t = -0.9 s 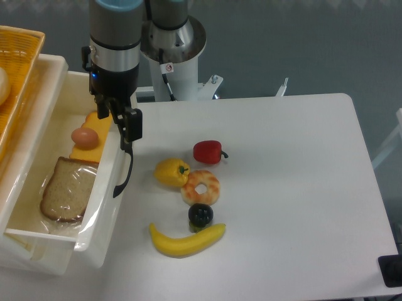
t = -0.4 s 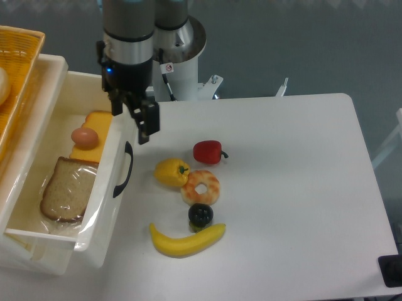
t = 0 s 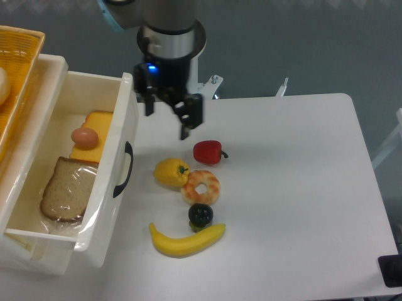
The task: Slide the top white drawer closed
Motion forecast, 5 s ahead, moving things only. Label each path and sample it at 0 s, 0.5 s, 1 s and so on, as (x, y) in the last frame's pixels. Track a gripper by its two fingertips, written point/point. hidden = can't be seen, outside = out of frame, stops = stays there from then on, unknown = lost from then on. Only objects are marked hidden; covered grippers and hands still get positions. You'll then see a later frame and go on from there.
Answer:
gripper: (182, 137)/(150, 115) (229, 141)/(192, 124) (249, 153)/(212, 143) (242, 171)/(205, 169) (221, 188)/(185, 184) (203, 195)/(168, 189) (191, 198)/(157, 191) (181, 199)/(146, 191) (177, 199)/(142, 190) (172, 199)/(137, 190) (168, 199)/(133, 189)

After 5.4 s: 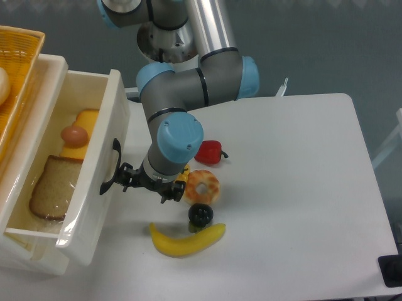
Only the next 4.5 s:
white drawer with black handle: (67, 165) (57, 163) (48, 162) (43, 161) (40, 161) (38, 160) stops
brown egg: (74, 135) (61, 134) (51, 133) hidden hidden hidden hidden hidden hidden hidden
wrapped bread slice: (57, 188) (43, 187) (30, 185) (24, 184) hidden hidden hidden hidden hidden hidden
orange cheese slice: (83, 135) (69, 133) (57, 132) (50, 130) hidden hidden hidden hidden hidden hidden
gripper: (163, 198)/(128, 188) (149, 196)/(113, 183) (139, 195)/(104, 181) (133, 194)/(97, 179) (129, 194)/(94, 178) (125, 193)/(91, 177) (121, 193)/(87, 176) (125, 195)/(90, 178) (161, 200)/(128, 179) (194, 200)/(166, 174)

